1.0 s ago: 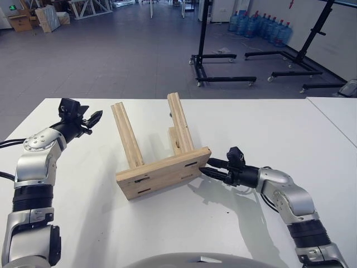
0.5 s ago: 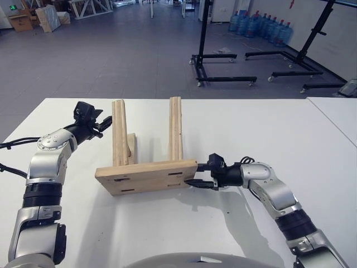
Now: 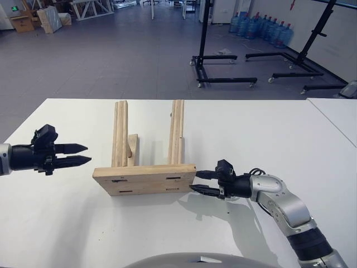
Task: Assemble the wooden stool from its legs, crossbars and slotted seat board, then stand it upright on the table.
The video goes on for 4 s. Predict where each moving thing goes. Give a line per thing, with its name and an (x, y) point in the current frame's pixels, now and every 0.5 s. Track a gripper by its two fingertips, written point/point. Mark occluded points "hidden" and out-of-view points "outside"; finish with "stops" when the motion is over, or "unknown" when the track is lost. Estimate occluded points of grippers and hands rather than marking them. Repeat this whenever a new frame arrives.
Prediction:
wooden stool: (146, 157) (147, 160) (149, 163) (146, 164) (143, 164) (149, 150) (170, 116) (175, 112) (172, 111)
left gripper: (88, 148)/(92, 159) (94, 164)/(97, 177) (100, 180)/(101, 196) (102, 185)/(105, 200) (103, 187)/(109, 200) (109, 169)/(116, 175) (124, 122)/(127, 114) (129, 102)/(134, 87) (95, 97)/(112, 93)
right gripper: (194, 174)/(189, 186) (194, 174)/(189, 186) (194, 174)/(189, 186) (192, 174)/(186, 187) (188, 175)/(184, 188) (196, 160)/(193, 166) (221, 120)/(220, 112) (244, 101)/(244, 93) (248, 116)/(249, 112)

